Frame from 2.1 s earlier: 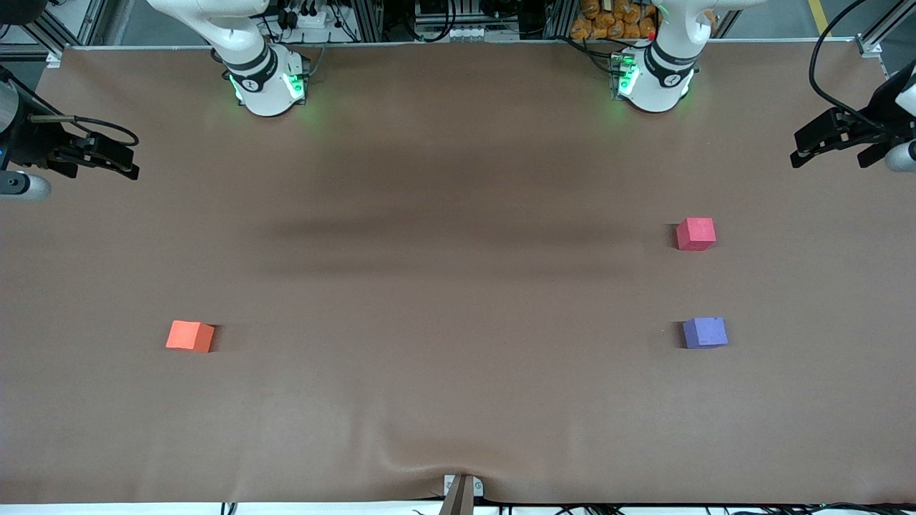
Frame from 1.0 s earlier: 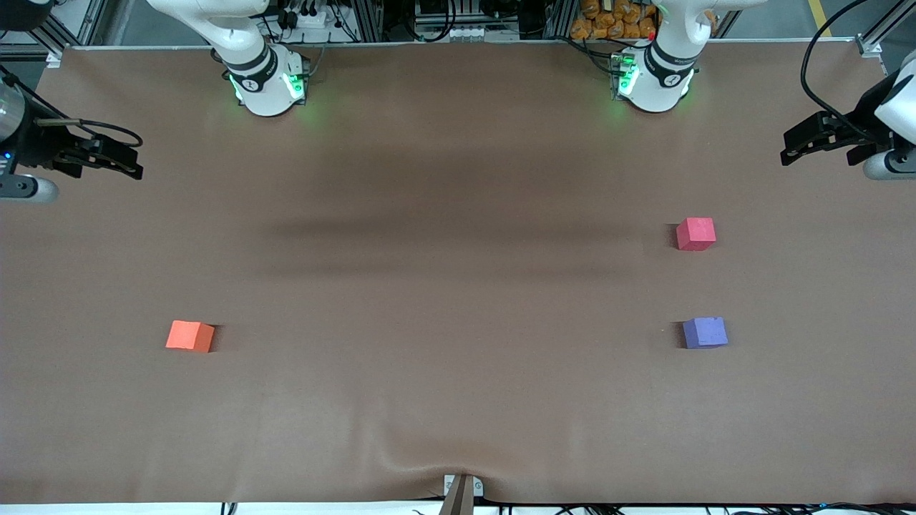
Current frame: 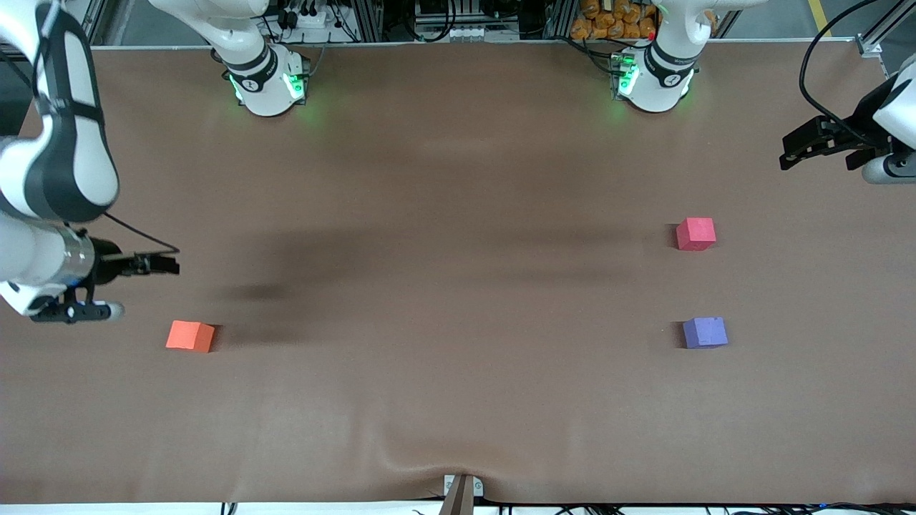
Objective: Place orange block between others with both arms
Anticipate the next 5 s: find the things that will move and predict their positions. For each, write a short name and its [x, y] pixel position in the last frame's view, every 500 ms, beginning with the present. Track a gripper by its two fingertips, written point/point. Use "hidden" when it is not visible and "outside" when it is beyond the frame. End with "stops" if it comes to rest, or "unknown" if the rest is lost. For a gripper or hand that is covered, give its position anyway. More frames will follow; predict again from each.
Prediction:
orange block: [190, 336] [190, 336] [190, 336] [191, 336] [192, 336] [192, 336] [191, 336] [209, 334] [283, 318] [368, 288] [433, 265]
robot's left gripper: [785, 165]/[845, 164] [785, 169]/[846, 168] [782, 177]/[843, 176] [769, 187]/[829, 188] [749, 190]/[808, 192] [749, 190]/[808, 192] [749, 191]/[808, 193] [750, 193]/[810, 195] [758, 191]/[817, 192] [769, 190]/[829, 190] [774, 191]/[833, 190]
robot's right gripper: [133, 269]/[177, 267] [153, 320]/[193, 320] [157, 330]/[195, 331] [161, 332]/[199, 334] [158, 340]/[196, 341] [161, 338]/[199, 339] [169, 337]/[198, 338] [186, 333]/[206, 333] [265, 326]/[285, 320] [362, 287]/[383, 284] [425, 261]/[446, 260]

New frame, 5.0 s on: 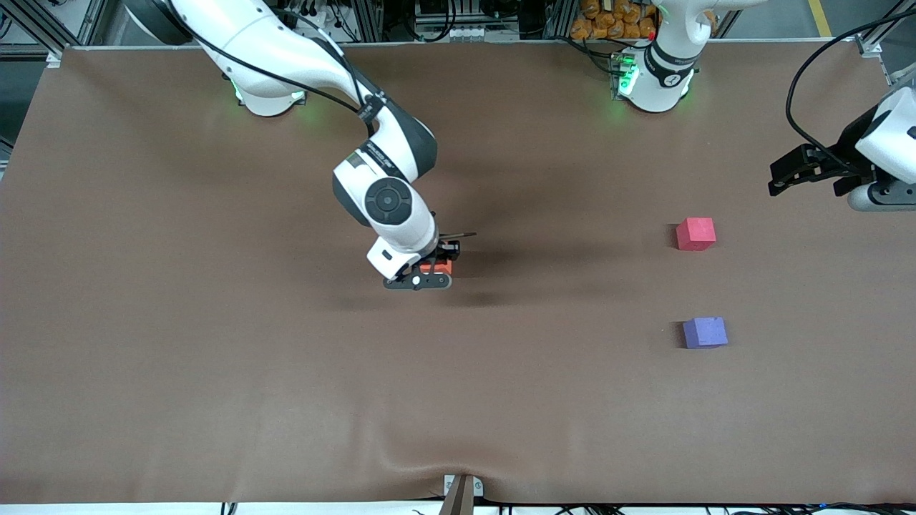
orange block: [437, 263] [448, 263] [448, 263] [448, 263] [448, 263] [448, 263] [448, 263] [449, 263] [451, 263] [463, 272] [504, 277]
robot's left gripper: [774, 191]/[834, 190] [782, 187]/[842, 186] [799, 181]/[860, 177] [785, 184]/[844, 182] [694, 224]/[747, 218] [547, 245]/[595, 239] [462, 266]/[504, 268] [432, 254]/[471, 259] [427, 259]/[465, 263] [433, 261]/[459, 263] [493, 306]/[517, 298]
robot's right gripper: [426, 261]/[447, 260] [437, 263]/[461, 264] [405, 276]/[444, 281] [335, 288]/[376, 291] [255, 295]/[297, 292] [198, 281]/[244, 275] [149, 251]/[201, 245] [75, 219]/[127, 214] [51, 184]/[104, 185] [43, 174]/[98, 175] [35, 172]/[90, 174]

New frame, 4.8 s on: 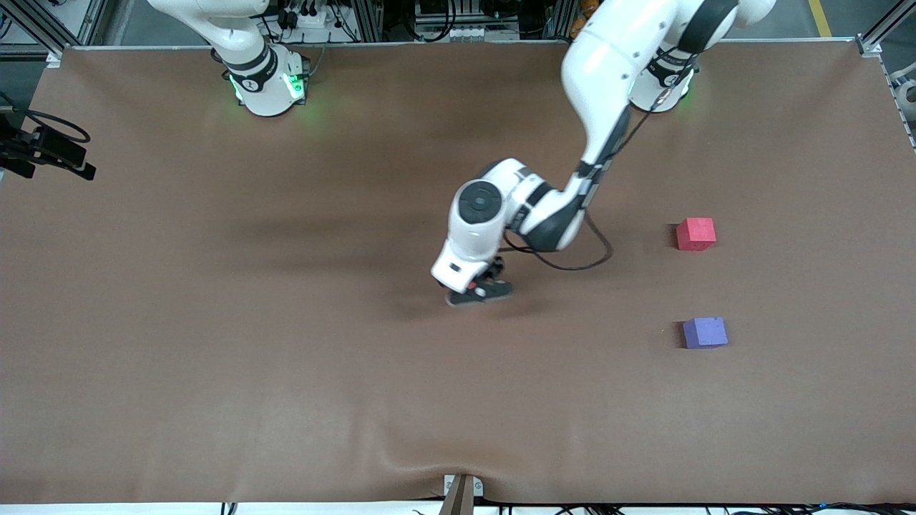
orange block: [471, 278] [563, 276] [655, 275] [706, 276] stops
robot's left gripper: [454, 286]/[478, 281] [603, 327]/[627, 317] [670, 297]/[693, 291] [712, 274]/[735, 271] [700, 280]/[722, 277] [696, 281]/[718, 280] [693, 283]/[714, 283] [696, 290]/[733, 290] [760, 281]/[808, 279] [819, 250]/[878, 247] [832, 195]/[896, 192]

